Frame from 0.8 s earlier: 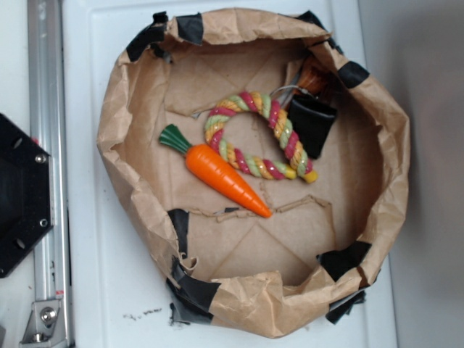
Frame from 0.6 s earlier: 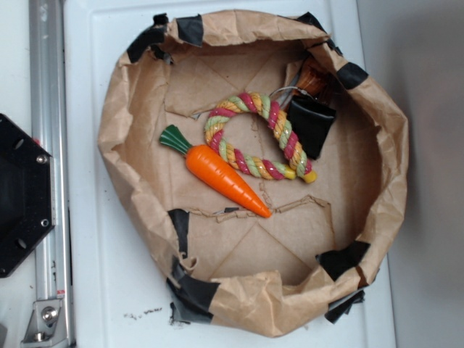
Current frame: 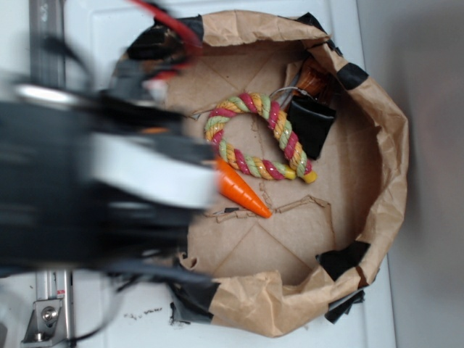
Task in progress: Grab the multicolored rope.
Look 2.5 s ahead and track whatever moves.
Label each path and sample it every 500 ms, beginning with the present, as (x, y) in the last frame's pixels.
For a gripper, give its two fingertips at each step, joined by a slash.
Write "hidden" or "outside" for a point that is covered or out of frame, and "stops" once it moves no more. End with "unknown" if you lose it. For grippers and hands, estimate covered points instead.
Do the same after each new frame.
multicolored rope: (257, 137) hidden hidden (248, 138) (245, 132) (242, 125)
orange toy carrot: (216, 173) hidden hidden (207, 181) stops
black robot gripper: (165, 129)/(163, 207) (250, 113)/(245, 184) (257, 117)/(254, 178) (265, 120)/(263, 172) (264, 108)/(262, 152) (261, 94)/(259, 134)

